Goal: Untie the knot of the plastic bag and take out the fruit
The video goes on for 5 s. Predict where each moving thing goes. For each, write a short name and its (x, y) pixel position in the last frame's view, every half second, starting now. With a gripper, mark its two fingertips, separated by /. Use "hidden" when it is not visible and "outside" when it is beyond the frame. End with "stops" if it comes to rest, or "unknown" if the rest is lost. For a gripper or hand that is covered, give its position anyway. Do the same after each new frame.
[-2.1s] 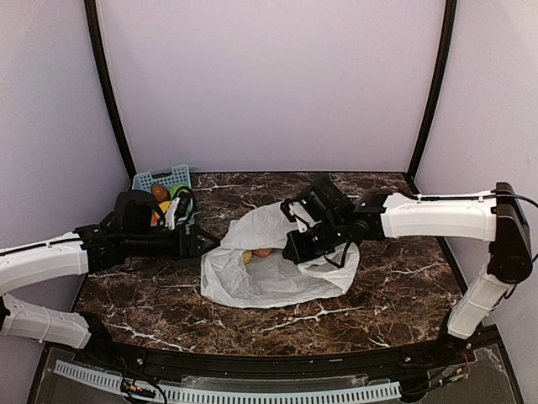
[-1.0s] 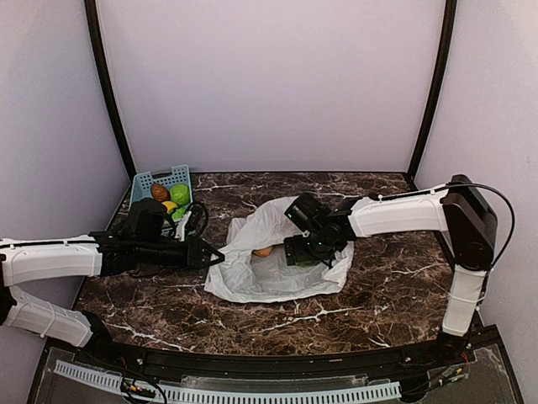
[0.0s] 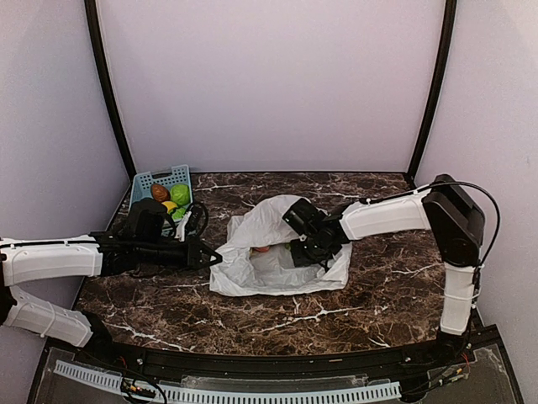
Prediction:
robot's right gripper: (304, 257)/(304, 257) (299, 240)/(300, 240) (298, 246)/(311, 245) (294, 246)/(306, 245) (292, 241)/(301, 241) (289, 238)/(300, 237) (285, 237)/(296, 237) (286, 240)/(296, 239) (289, 246)/(302, 245) (293, 245)/(302, 245) (297, 244)/(298, 244)

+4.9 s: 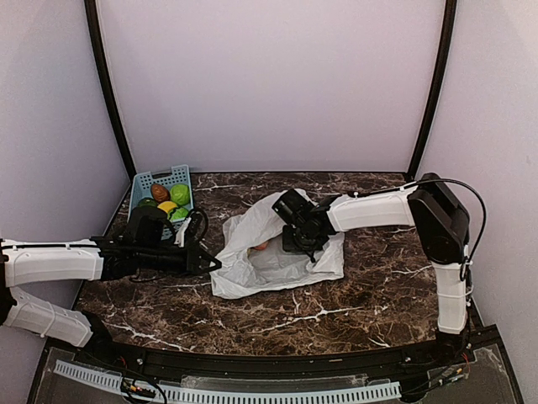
green grape bunch: hidden hidden (277, 249) (263, 244) (244, 231) (245, 232) (245, 232) (244, 232) (237, 226) (187, 189) (150, 167)
robot's left gripper: (220, 265)/(220, 265) (214, 263)/(222, 261) (198, 249)/(217, 249) (187, 231)/(204, 238) (208, 207)/(208, 221) (241, 227)/(240, 245) (248, 230)/(249, 239) (247, 232)/(248, 235) (242, 231)/(244, 233) (187, 187)/(189, 188) (145, 167)/(148, 168)
robot's right gripper: (296, 244)/(299, 244) (298, 240)/(298, 240) (278, 254)/(279, 254) (267, 239)/(268, 239) (253, 219)/(254, 219) (251, 217)/(251, 217) (252, 214)/(252, 214) (257, 212)/(258, 212) (263, 203)/(275, 205) (298, 182)/(313, 186) (308, 176)/(325, 181)

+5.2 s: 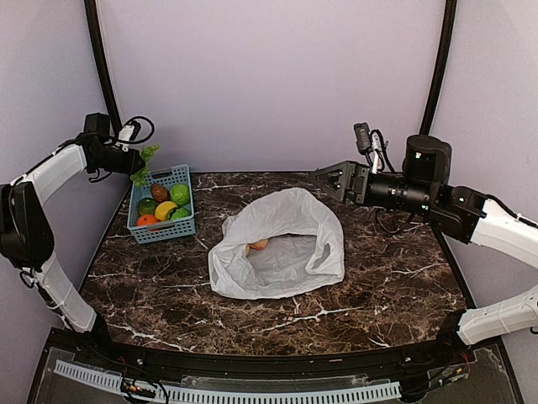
green grape bunch: (144, 165) (145, 171) (145, 176) (153, 190) (155, 194) stops
robot's left gripper: (142, 164)/(145, 165) (144, 169)/(146, 169) (145, 174)/(146, 174) (141, 176)/(150, 180) (137, 169)/(151, 173) (150, 143)/(168, 142) (192, 221)/(207, 217) (210, 251)/(226, 245) (228, 255)/(238, 253) (235, 255)/(236, 255) (245, 271)/(246, 271)
robot's right gripper: (310, 177)/(327, 181) (314, 175)/(332, 181) (314, 176)/(334, 184) (314, 176)/(335, 184) (316, 177)/(336, 184) (312, 198)/(338, 198) (283, 231)/(308, 222) (267, 256)/(289, 248) (267, 269)/(285, 265) (263, 254)/(286, 252) (257, 234)/(280, 233)

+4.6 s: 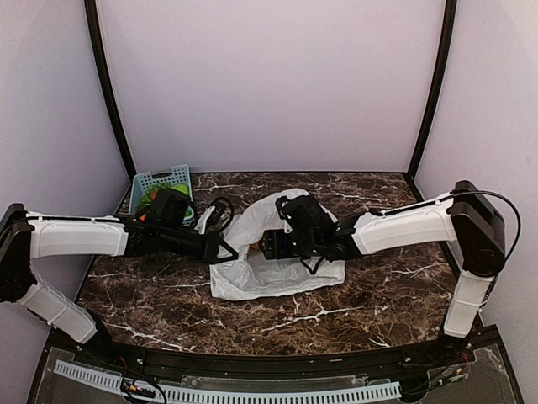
white plastic bag: (278, 248) (284, 258) (287, 266) (281, 269) (280, 269) (278, 269) (274, 268) stops
yellow pear: hidden hidden hidden hidden hidden hidden hidden (240, 275) (245, 275) (269, 267) (272, 244)
orange-brown round fruit: (259, 242) (259, 254) (259, 264) (258, 264) (257, 265) (252, 267) hidden hidden hidden (245, 259) (245, 258)
robot's left gripper: (236, 257)/(237, 256) (252, 280)/(252, 280) (243, 261)/(254, 265) (210, 229)/(233, 229) (204, 259)/(223, 256) (218, 268)/(228, 266) (221, 270)/(222, 270) (218, 278)/(218, 278) (218, 280)/(219, 280) (210, 272)/(216, 271) (169, 235)/(191, 234)
robot's right gripper: (260, 244)/(283, 243) (256, 232)/(279, 231) (259, 254)/(283, 252) (256, 255)/(284, 254) (244, 256)/(271, 255) (234, 264)/(258, 262) (231, 269)/(255, 266) (225, 272)/(249, 269) (232, 273)/(249, 271) (259, 257)/(277, 256) (271, 236)/(287, 233)

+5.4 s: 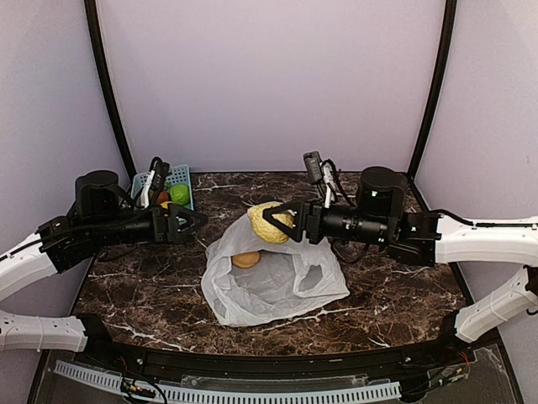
yellow pear: (271, 222) (261, 210) (254, 211) (247, 212) (244, 213) (230, 209) (176, 190) (146, 184) (143, 175) hidden hidden
robot's left gripper: (193, 220)/(207, 219) (238, 220)/(242, 227) (244, 218)/(248, 224) (246, 218)/(250, 223) (246, 217)/(249, 221) (237, 223)/(244, 226) (167, 195)/(181, 192) (135, 191)/(150, 187) (134, 177)/(150, 174) (133, 182)/(148, 182) (131, 183)/(152, 184)
robot's right gripper: (264, 215)/(276, 210) (249, 205)/(259, 199) (242, 204)/(252, 200) (241, 203)/(250, 198) (240, 204)/(249, 199) (244, 201)/(264, 195) (278, 182)/(307, 180) (282, 192)/(313, 188) (283, 191)/(315, 189) (280, 197)/(313, 195) (275, 199)/(307, 197)

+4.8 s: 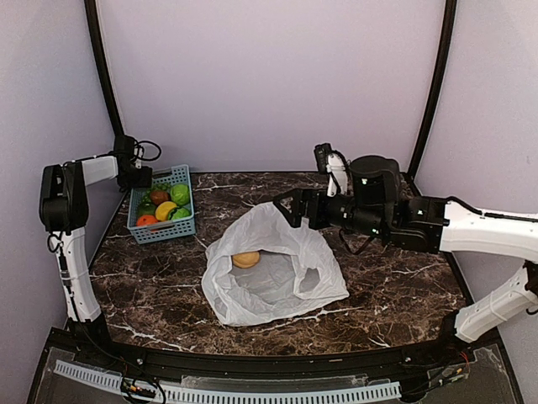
robot's left gripper: (133, 182)/(150, 182) (129, 181)/(153, 182) (127, 176)/(152, 173) (150, 186)/(174, 180) (197, 218)/(215, 216) (214, 242)/(237, 247) (222, 250)/(233, 253) (229, 249)/(229, 250) (228, 255)/(229, 255) stops
robot's right gripper: (275, 199)/(307, 197) (275, 199)/(306, 197) (276, 197)/(307, 196) (279, 204)/(308, 200) (271, 236)/(297, 231) (263, 248)/(287, 242) (258, 255)/(280, 249) (254, 267)/(273, 261) (239, 268)/(265, 261) (233, 261)/(263, 253) (232, 259)/(257, 252)

